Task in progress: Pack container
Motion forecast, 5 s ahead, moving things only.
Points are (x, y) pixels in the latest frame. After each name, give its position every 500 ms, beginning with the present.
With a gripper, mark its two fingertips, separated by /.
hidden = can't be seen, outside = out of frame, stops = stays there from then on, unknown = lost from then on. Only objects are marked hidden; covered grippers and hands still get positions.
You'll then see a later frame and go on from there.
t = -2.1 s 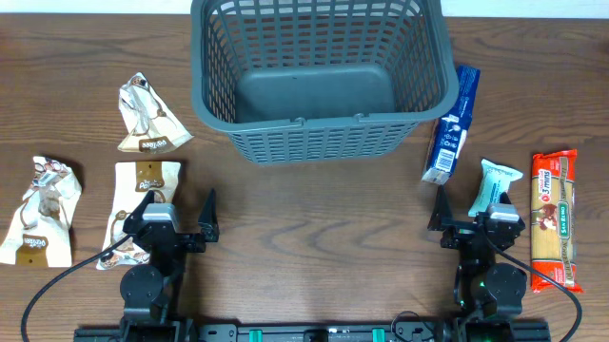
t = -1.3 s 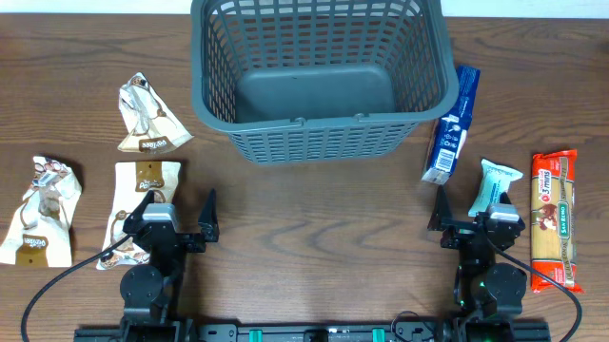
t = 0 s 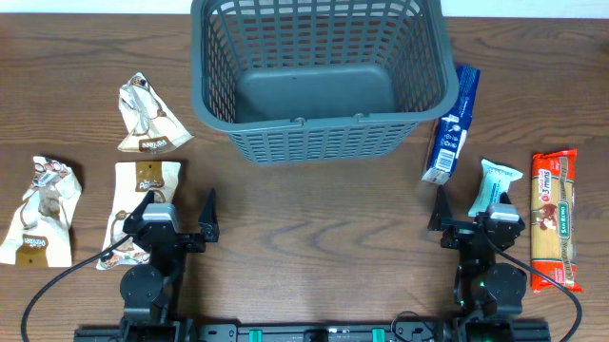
blue tissue pack: (452, 124) (452, 124) (452, 124) (452, 124) (452, 124) (452, 124) (452, 124) (453, 125) (460, 125) (471, 114) (527, 68)
robot's left gripper: (154, 192)/(205, 192) (155, 197)/(203, 193) (143, 186)/(191, 174) (135, 186)/(184, 172) (118, 180)/(168, 163) (120, 179)/(170, 162) stops
robot's right gripper: (447, 188)/(500, 194) (455, 184)/(507, 192) (508, 126)/(567, 139) (530, 78)/(590, 87) (512, 80)/(550, 91) (468, 95)/(508, 107) (454, 101)/(495, 114) (443, 116)/(481, 128) (447, 127)/(465, 133) (460, 120)/(467, 122) (537, 24)/(547, 26)

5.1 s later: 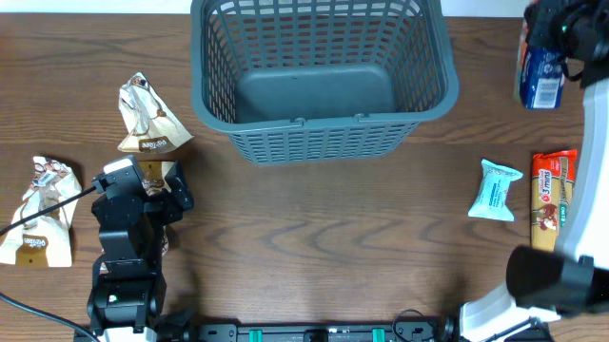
blue tissue pack: (540, 57) (400, 29) (342, 46) (337, 91) (333, 115) stops
robot's right gripper: (540, 7)/(551, 7) (394, 3)/outside (329, 61)/(330, 52) (333, 103)/(336, 84) (331, 81)/(338, 58) outside (572, 41)/outside (533, 87)/(574, 98) (507, 137)/(546, 149) (482, 191)/(526, 204) (485, 173)/(525, 185)

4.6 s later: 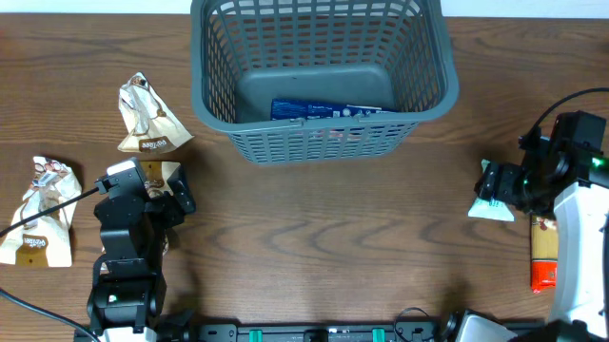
small teal packet: (495, 190) (495, 190) (494, 190) (489, 177) (480, 67) (398, 63) (337, 94) (334, 123) (337, 140) stops
robot's right gripper: (485, 187)/(528, 200) (481, 175)/(521, 186) (474, 185)/(504, 194) (487, 176)/(488, 177) (523, 8)/(524, 8) (360, 64)/(361, 59) (343, 104)/(344, 98) (341, 87)/(346, 67) outside outside (552, 142)/(577, 153)

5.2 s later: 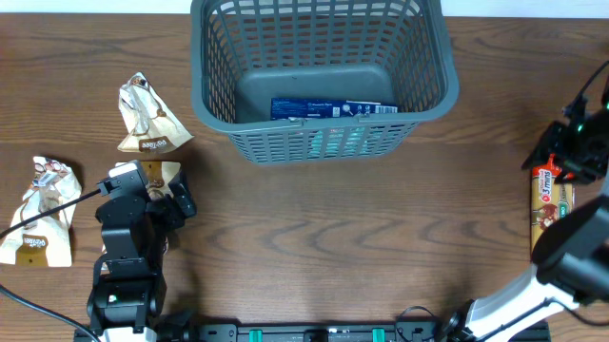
orange spaghetti packet: (554, 220) (554, 220) (554, 220) (554, 220) (554, 220) (553, 209) (551, 188) (550, 94) (439, 20) (334, 49) (327, 81)
robot's right gripper: (532, 170)/(556, 181) (513, 212)/(544, 225) (551, 198)/(585, 205) (555, 204)/(588, 207) (533, 206)/(581, 211) (530, 212)/(571, 218) (557, 199)/(559, 199) (577, 47)/(579, 47) outside (321, 47)/(321, 45) (316, 93)/(328, 53)

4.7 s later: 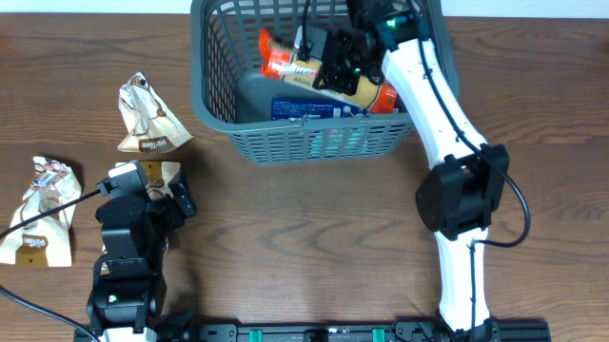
orange spaghetti packet: (327, 76) (326, 85) (325, 92) stops
robot's left gripper: (126, 192)/(176, 176) (126, 192)/(176, 176) (105, 183)/(159, 164) (71, 122)/(123, 99) (87, 130)/(137, 111) (92, 123)/(141, 107) (110, 117)/(153, 103) (115, 109)/(156, 94) (118, 119)/(157, 102) (124, 130)/(158, 114) (138, 124)/(143, 122)
robot's right gripper: (318, 81)/(320, 73) (320, 78)/(334, 35) outside (541, 22)/outside (540, 51)/(594, 44) (529, 63)/(579, 58) (522, 65)/(571, 61) (521, 67)/(569, 62) (511, 66)/(559, 60) stops

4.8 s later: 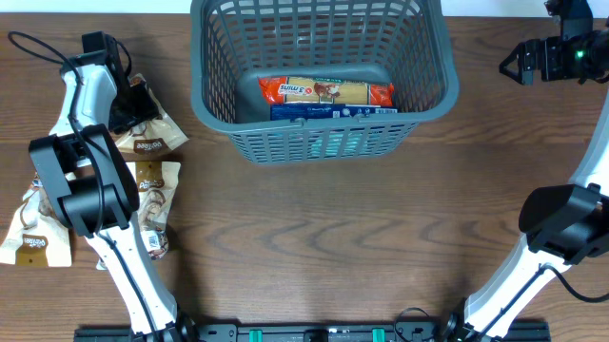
beige and brown pouch: (147, 119) (136, 115) (125, 111) (103, 91) (183, 55) (251, 56) (281, 73) (312, 90) stops
robot's left gripper: (132, 126)/(149, 119) (140, 124)/(141, 123) (129, 122)/(130, 122) (89, 72)/(90, 72) (184, 6)/(185, 6) (293, 31)/(293, 32) (305, 69)/(310, 81) (289, 52)/(300, 80) (109, 17)/(172, 47) (37, 135)/(106, 133) (97, 223)/(154, 210)

